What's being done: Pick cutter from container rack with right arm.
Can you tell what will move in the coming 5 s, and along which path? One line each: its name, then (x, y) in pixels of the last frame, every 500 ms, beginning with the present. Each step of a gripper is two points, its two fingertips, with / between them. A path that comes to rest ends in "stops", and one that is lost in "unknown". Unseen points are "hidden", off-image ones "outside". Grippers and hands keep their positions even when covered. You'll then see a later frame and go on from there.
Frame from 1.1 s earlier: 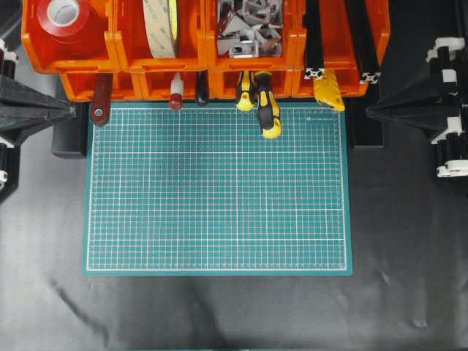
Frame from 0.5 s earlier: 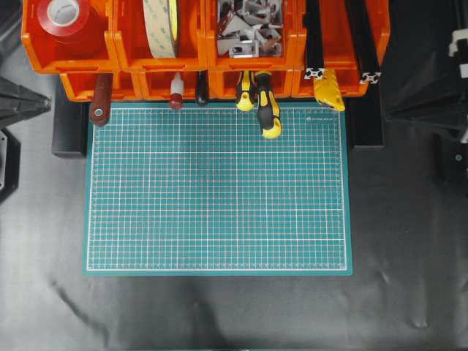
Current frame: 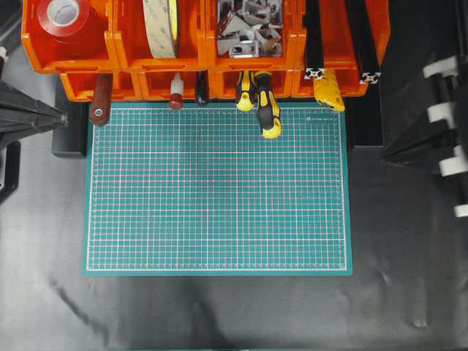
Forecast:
yellow utility cutter: (325, 81) (325, 81) (325, 81) (325, 81) (325, 81) (325, 81) (325, 81) (325, 82) (331, 90) (332, 138) (300, 210)
robot's left gripper: (72, 116)/(71, 122) (69, 117)/(68, 124) (73, 122)/(71, 128) (74, 130)/(73, 136) (74, 130)/(73, 137) (73, 133)/(71, 139) (73, 133)/(72, 139) (72, 133)/(71, 139) (70, 132)/(69, 138) (55, 126)/(54, 132) (54, 125)/(52, 131)
robot's right gripper: (380, 168)/(378, 158) (358, 167)/(359, 158) (345, 183)/(347, 152) (325, 168)/(330, 118) (314, 148)/(319, 99) (311, 145)/(316, 96) (315, 136)/(320, 94) (319, 128)/(321, 105) (323, 137)/(327, 115) (325, 190)/(330, 166) (295, 276)/(296, 253)

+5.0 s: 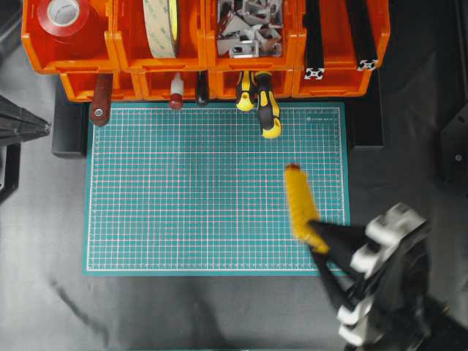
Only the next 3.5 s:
yellow utility cutter: (303, 208) (249, 244) (225, 222) (220, 202) (222, 196) (225, 199) (226, 201) (225, 203)
robot's right gripper: (298, 271)/(300, 248) (255, 303)/(251, 283) (233, 271)/(225, 253) (225, 244)/(217, 226) (228, 242)/(220, 225) (237, 249)/(229, 231) (244, 254)/(230, 215) (250, 260)/(241, 217)

